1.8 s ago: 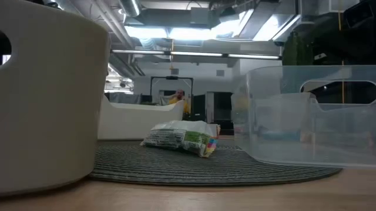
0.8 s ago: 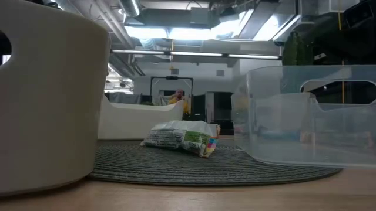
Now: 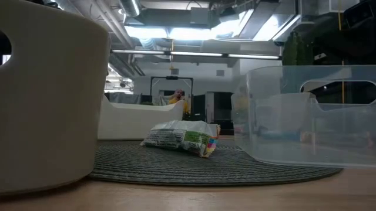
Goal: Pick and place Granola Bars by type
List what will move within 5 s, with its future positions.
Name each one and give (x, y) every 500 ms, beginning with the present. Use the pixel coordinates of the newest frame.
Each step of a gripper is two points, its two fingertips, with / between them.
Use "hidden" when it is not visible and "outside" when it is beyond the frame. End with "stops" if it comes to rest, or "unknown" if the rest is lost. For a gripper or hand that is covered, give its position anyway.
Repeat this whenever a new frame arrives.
robot's left gripper: (103, 48)/(96, 35) (106, 49)/(100, 42) (106, 49)/(101, 41) (106, 48)/(101, 41) (106, 49)/(102, 42) (107, 51)/(104, 45) stops
robot's right gripper: (319, 39)/(313, 42) (319, 39)/(313, 42) (319, 39)/(313, 42) (299, 51)/(296, 51) (300, 15)/(298, 18) (303, 9)/(302, 13) outside/(302, 4) (316, 29)/(317, 33) (328, 111)/(340, 112) (322, 140)/(328, 133) (313, 146)/(315, 142)

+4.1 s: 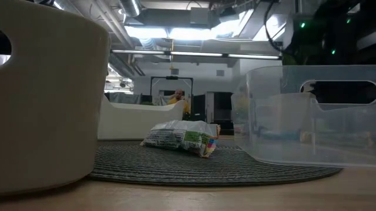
silver and orange granola bar: (306, 137) (305, 137) (303, 136) (297, 126) (270, 77) (244, 29) (214, 14) (188, 9) (183, 5) (179, 4) (174, 4)
robot's left gripper: (107, 53)/(105, 47) (107, 53)/(105, 47) (107, 54)/(105, 47) (107, 54)/(105, 47) (107, 51)/(105, 45) (105, 33)/(103, 24) outside (164, 15)/(167, 1) (187, 12)/outside (189, 4)/outside outside
robot's right gripper: (326, 120)/(338, 120) (318, 143)/(324, 136) (316, 148)/(317, 145) (298, 134)/(299, 134) (275, 60)/(275, 61) (237, 12)/(237, 12) (195, 7)/(195, 8) outside outside outside outside

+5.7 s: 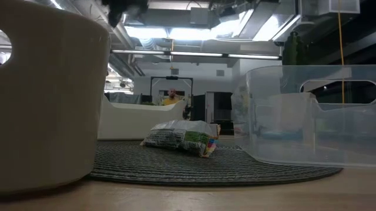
silver and orange granola bar: (128, 10) (128, 66) (133, 90) hidden hidden hidden hidden hidden hidden hidden hidden
blue Chewy granola bar: (281, 134) (281, 134) (281, 134) (281, 134) (281, 134) (281, 134) (281, 134) (281, 134) (281, 133) (271, 96) (269, 9)
robot's left gripper: (148, 12)/(148, 11) (135, 81)/(136, 81) (131, 104)/(131, 101) (147, 78)/(149, 68) (155, 58)/(157, 47) (151, 53)/(154, 45) (152, 52)/(155, 43) (152, 51)/(155, 43) (155, 49)/(158, 41) (154, 51)/(158, 46) (153, 51)/(156, 48)
robot's right gripper: outside/(249, 3) (255, 32)/(258, 37) (254, 45)/(257, 48) (254, 56)/(257, 57) (251, 94)/(258, 93) (271, 124)/(276, 117) (255, 123)/(260, 118) (271, 141)/(275, 135) (272, 141)/(273, 140) (243, 91)/(243, 91) outside

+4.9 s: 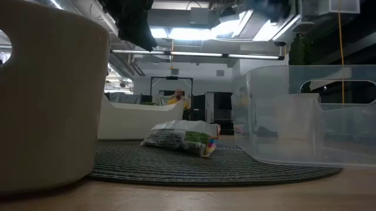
blue Chewy granola bar: (269, 9) hidden (276, 4) (271, 57) (281, 107) (297, 134) (301, 138) stops
robot's left gripper: (153, 51)/(156, 48) (153, 51)/(156, 48) (153, 51)/(156, 47) (154, 50)/(156, 48) (155, 50)/(155, 48) (152, 53)/(151, 51) stops
robot's right gripper: (255, 1)/(255, 3) outside outside (266, 60)/(266, 63) (267, 87)/(269, 90) (288, 56)/(307, 71) outside outside outside outside outside

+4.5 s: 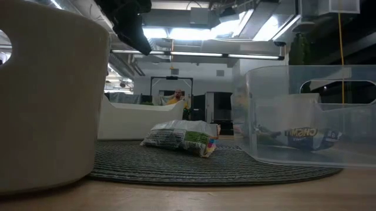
robot's left gripper: (149, 55)/(151, 53) (149, 55)/(151, 53) (156, 45)/(158, 41) outside outside outside outside outside outside outside outside
robot's right gripper: outside outside outside outside outside outside outside outside outside outside outside/(239, 2)

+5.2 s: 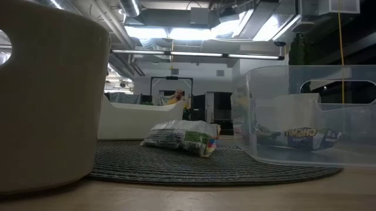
robot's left gripper: outside outside outside (47, 28)/(43, 16) outside outside outside outside outside outside outside
robot's right gripper: outside outside/(228, 3) outside/(227, 8) (222, 5)/(225, 13) (220, 15)/(222, 23) (219, 19)/(220, 25) (220, 19)/(219, 24) (220, 19)/(219, 24) (213, 7)/(212, 15) outside outside

